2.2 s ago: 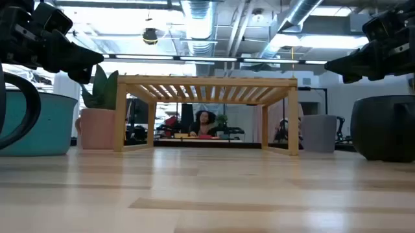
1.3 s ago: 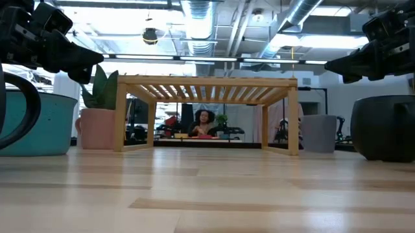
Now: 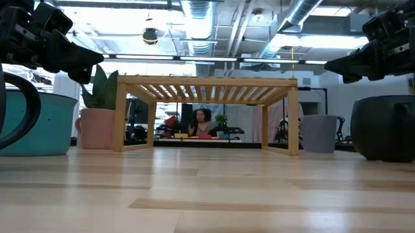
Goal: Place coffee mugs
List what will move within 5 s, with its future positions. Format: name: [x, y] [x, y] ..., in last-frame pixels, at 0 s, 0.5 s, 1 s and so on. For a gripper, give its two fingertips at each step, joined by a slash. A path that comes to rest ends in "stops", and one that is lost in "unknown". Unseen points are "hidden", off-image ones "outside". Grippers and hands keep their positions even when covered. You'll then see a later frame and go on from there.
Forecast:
robot's left gripper: [100, 58]/[100, 58] [100, 58]/[100, 58] [100, 58]/[100, 58] [100, 58]/[100, 58] [100, 58]/[100, 58] [105, 57]/[105, 57] [111, 27]/[108, 23] [123, 24]/[117, 7] [89, 55]/[91, 35] [67, 78]/[75, 68] [61, 104]/[70, 102]

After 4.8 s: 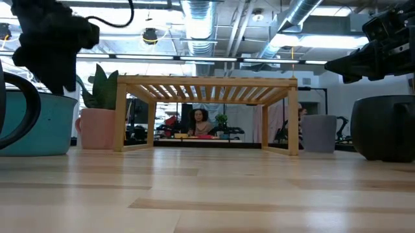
teal speckled mug: [34, 123] [34, 123] [34, 121] [65, 64] [95, 20] [121, 30] [148, 40] [159, 53] [160, 68] [161, 74] [162, 74]
robot's left gripper: [63, 96]/[73, 91] [54, 113]/[62, 114] [48, 117]/[49, 118] [62, 58]/[62, 57] outside outside [168, 30]/[169, 30] [172, 60]/[172, 60] [172, 71]/[172, 71] [171, 74]/[173, 73] [170, 74]/[175, 73]

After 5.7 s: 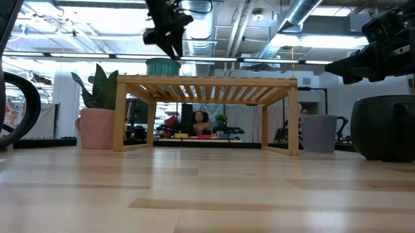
pink mug: [97, 129] [97, 129] [97, 129] [97, 129] [97, 129] [97, 129] [97, 129] [97, 129] [98, 123] [103, 94] [108, 66]
robot's left gripper: [174, 58]/[180, 56] [176, 22]/[182, 17] outside [101, 18]/[97, 11] [91, 65]/[85, 69] [87, 90]/[81, 95] [98, 96]/[91, 101] [94, 107]/[87, 111] [93, 110]/[87, 114] [91, 108]/[90, 108] [90, 63]/[89, 63]

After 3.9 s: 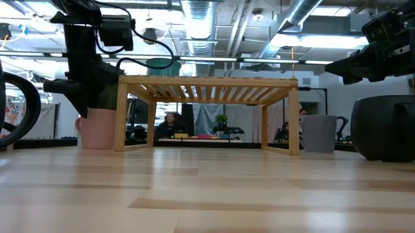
pink mug: [97, 129] [102, 100] [107, 71] [120, 49] [152, 52] [154, 61] stops
robot's left gripper: [93, 110]/[86, 114] [90, 111]/[90, 112] [91, 76]/[91, 76] [123, 26]/[123, 26] [150, 39]/[150, 39] [152, 49]/[152, 49] [153, 49]/[151, 49] [159, 37]/[158, 38] outside outside [137, 12]/[136, 8]
robot's right gripper: [326, 70]/[325, 71] [326, 70]/[325, 71] [326, 70]/[325, 71] [326, 70]/[325, 71] [326, 70]/[325, 71] [326, 70]/[325, 71] [326, 70]/[325, 71] [326, 70]/[325, 71] [326, 70]/[325, 71] [326, 70]/[325, 71] [326, 23]/[325, 25]

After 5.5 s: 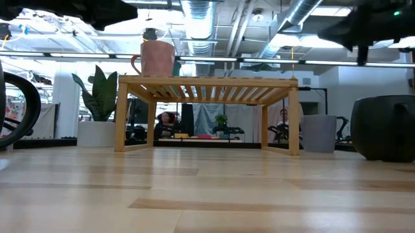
light gray mug: [318, 134] [318, 134] [318, 134] [318, 134] [318, 134] [316, 125] [310, 98] [305, 71] [285, 54] [239, 59] [208, 66]
robot's right gripper: [317, 36]/[317, 40] [328, 86]/[338, 92] [320, 100]/[327, 104] [321, 116]/[323, 116] [319, 112]/[320, 112] [320, 122]/[318, 118] [325, 129]/[324, 127] [330, 91]/[331, 91] [275, 39]/[276, 39] [218, 52]/[218, 52] [206, 58]/[206, 58]

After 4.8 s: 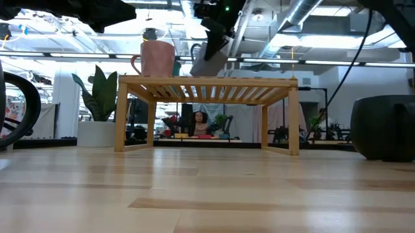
light gray mug: [207, 63] [208, 72] [204, 73] [201, 73] [200, 74] [199, 74] [195, 75] stops
robot's left gripper: [135, 14]/[134, 10] [135, 14]/[134, 9] [135, 13]/[134, 8] [135, 12]/[134, 8] [135, 13]/[134, 8] [135, 13]/[134, 8] [135, 14]/[134, 10] [135, 12]/[133, 7] [134, 13]/[131, 7] outside outside
robot's right gripper: [208, 59]/[209, 59] [205, 66]/[206, 66] [201, 69]/[202, 69] [197, 67]/[199, 67] [196, 67]/[199, 67] [193, 65]/[198, 65] [192, 55]/[197, 55] [213, 42]/[217, 43] [242, 24]/[244, 27] [272, 39]/[273, 41] [332, 60]/[339, 65]

